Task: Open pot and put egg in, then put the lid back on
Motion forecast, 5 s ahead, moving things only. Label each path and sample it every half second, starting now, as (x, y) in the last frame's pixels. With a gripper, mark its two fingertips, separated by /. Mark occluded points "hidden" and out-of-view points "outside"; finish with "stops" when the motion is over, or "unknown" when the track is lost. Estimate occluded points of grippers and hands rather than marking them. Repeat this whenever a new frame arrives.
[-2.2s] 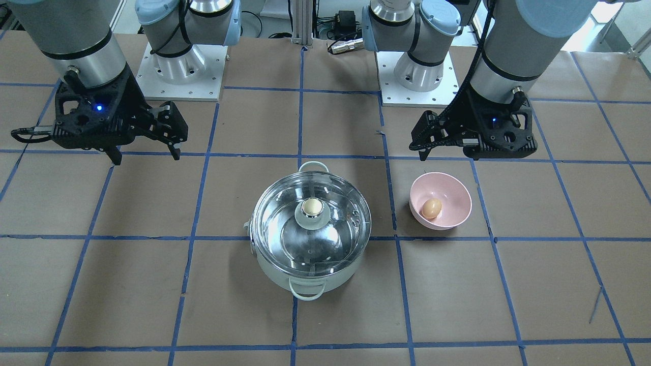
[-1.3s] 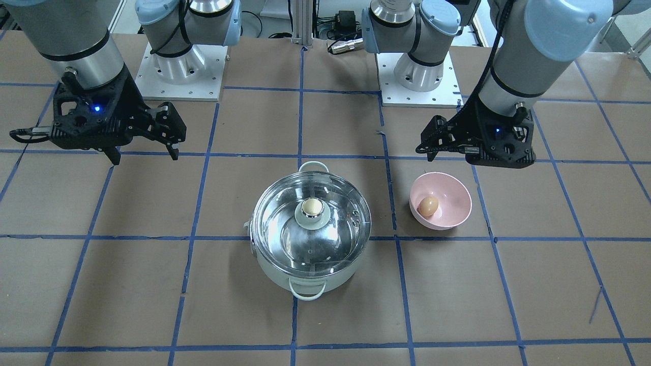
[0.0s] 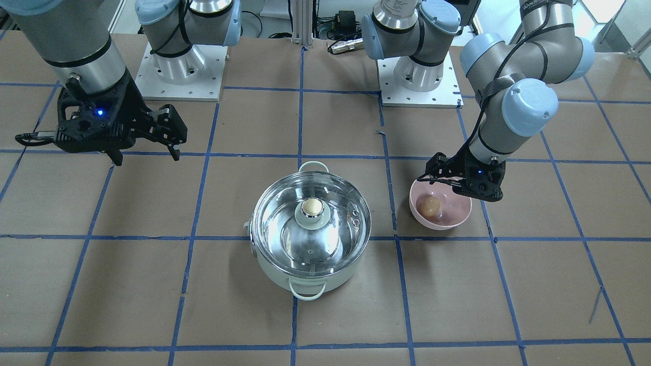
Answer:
robot's left gripper: (467, 189)/(432, 181) (463, 195)/(428, 187) (462, 202)/(427, 194) (462, 209)/(427, 199) (455, 208)/(422, 196) (453, 211)/(422, 199) (452, 212)/(421, 200) (451, 213)/(421, 201) (451, 215)/(420, 201) (449, 216)/(420, 202) (442, 214)/(425, 206)

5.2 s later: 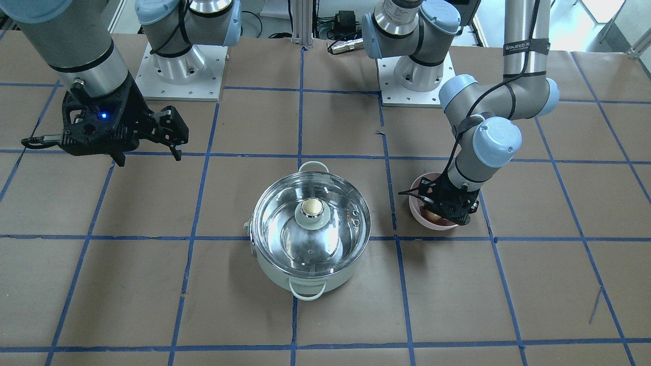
brown egg: (432, 212) (435, 213) (438, 214) (443, 212) (448, 206) (445, 191) (443, 176) (444, 175) stops
robot's left gripper: (441, 214)/(425, 206) (444, 217)/(427, 209) (445, 220)/(429, 212) (449, 220)/(432, 212) (459, 204)/(439, 196) (452, 180)/(430, 175) (452, 175)/(429, 171) stops
robot's right gripper: (176, 157)/(124, 162) (176, 157)/(124, 162) (176, 157)/(123, 162) (176, 157)/(123, 162) (176, 157)/(123, 162) (175, 157)/(123, 162) (175, 157)/(123, 163) (176, 157)/(123, 162) (233, 164)/(182, 166) (328, 203)/(282, 202) (344, 213)/(300, 212)

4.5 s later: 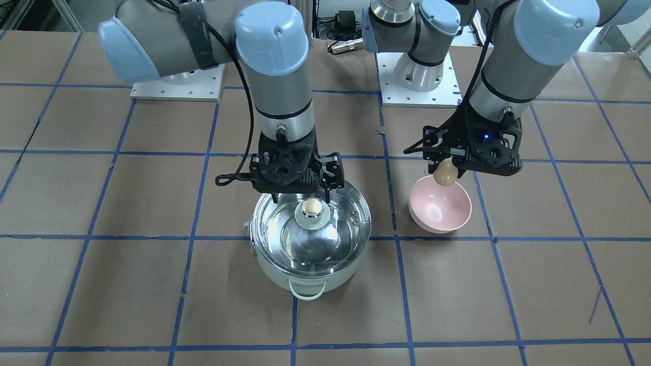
brown egg: (446, 173) (446, 172) (446, 172) (446, 172) (445, 172) (445, 173) (432, 176) (414, 182) (370, 212) (357, 221) (344, 230)
glass pot lid with knob: (311, 222) (311, 222) (311, 222) (311, 222) (311, 222) (311, 222) (283, 216) (244, 206) (177, 181) (175, 179) (174, 176)
robot's left gripper: (454, 174)/(431, 170) (454, 173)/(431, 169) (454, 172)/(430, 168) (456, 173)/(432, 169) (454, 173)/(431, 169) (453, 173)/(430, 169) (453, 174)/(430, 170) (425, 180)/(402, 177) (368, 217)/(345, 214) (342, 231)/(321, 226) (348, 227)/(329, 222)
robot's right gripper: (323, 200)/(276, 199) (344, 213)/(300, 211) (341, 213)/(298, 212) (341, 208)/(296, 207) (332, 210)/(291, 208) (324, 212)/(298, 211) (317, 213)/(293, 212) (251, 190)/(224, 188) (184, 163)/(155, 161) stops

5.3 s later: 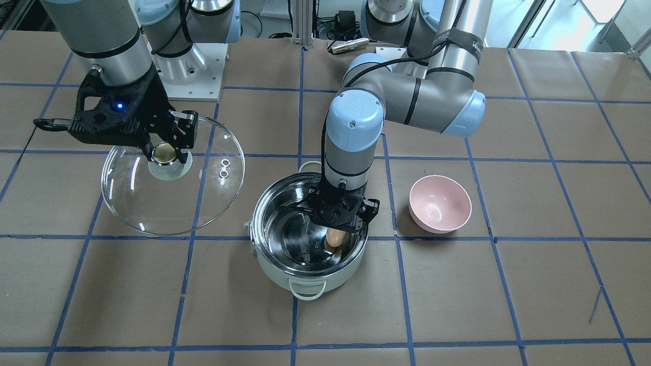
glass pot lid with knob: (173, 175) (200, 178) (226, 182) (256, 192) (288, 210) (309, 220) stops
robot's left gripper: (350, 226)/(327, 221) (375, 221)/(332, 216) (440, 172)/(394, 171) (471, 136)/(424, 136) stops
robot's right gripper: (182, 159)/(154, 157) (184, 159)/(157, 157) (210, 163)/(183, 162) (279, 172)/(252, 172) (312, 197)/(287, 199) (322, 205)/(297, 206) (324, 205)/(300, 205) (325, 207)/(301, 208) (324, 207)/(296, 208) (316, 208)/(283, 209) (246, 189)/(203, 184)

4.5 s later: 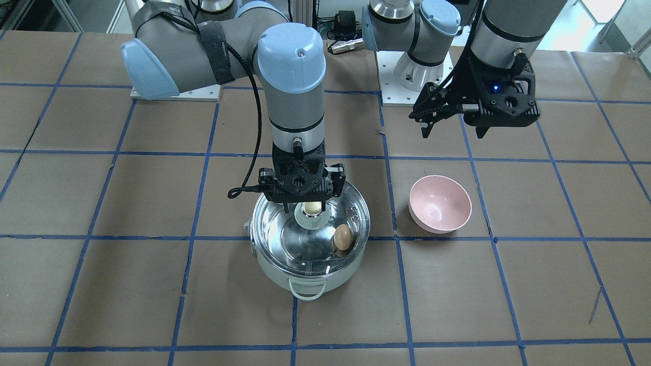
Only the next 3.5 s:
robot's right gripper: (319, 209)/(286, 210) (256, 192)/(214, 188) (159, 160)/(108, 153) (149, 152)/(94, 144) (150, 151)/(95, 144) (154, 151)/(100, 144) stops

